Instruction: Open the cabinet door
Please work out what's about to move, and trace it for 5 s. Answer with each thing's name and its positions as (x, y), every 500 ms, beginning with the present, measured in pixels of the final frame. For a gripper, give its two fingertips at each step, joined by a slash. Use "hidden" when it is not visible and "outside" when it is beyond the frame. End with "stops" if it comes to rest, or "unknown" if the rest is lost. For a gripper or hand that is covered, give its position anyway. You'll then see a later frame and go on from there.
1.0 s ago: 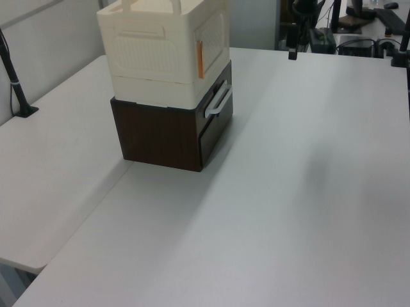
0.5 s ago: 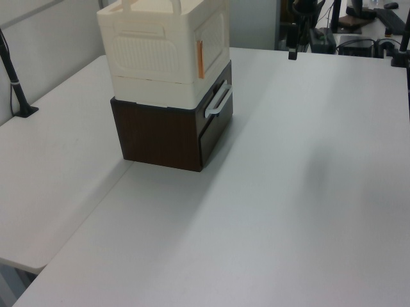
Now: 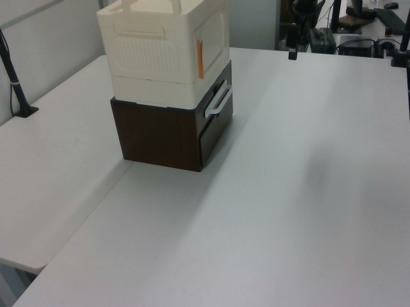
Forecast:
gripper: (301, 46)/(293, 60) (301, 46)/(293, 60) (290, 43)/(281, 56) (253, 48)/(241, 60) (224, 43)/(212, 53) (214, 38)/(203, 51) (210, 42)/(201, 55) (207, 51)/(201, 60) (204, 55)/(202, 59) (204, 56)/(202, 59) (223, 56)/(221, 59)

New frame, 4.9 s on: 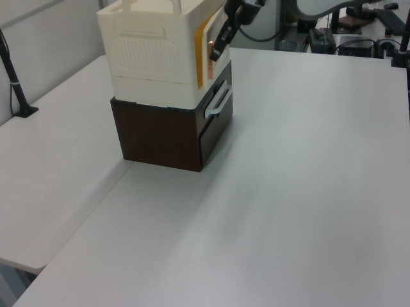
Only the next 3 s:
cream cabinet door with orange handle: (215, 45) (233, 44) (249, 42) (257, 40) (262, 37) (268, 30) (267, 23)
gripper: (216, 57)/(214, 59) (257, 42)/(250, 54) (289, 6)/(281, 22) outside/(268, 14) (268, 23)/(260, 37) (283, 26)/(274, 40) (289, 45)/(281, 60)

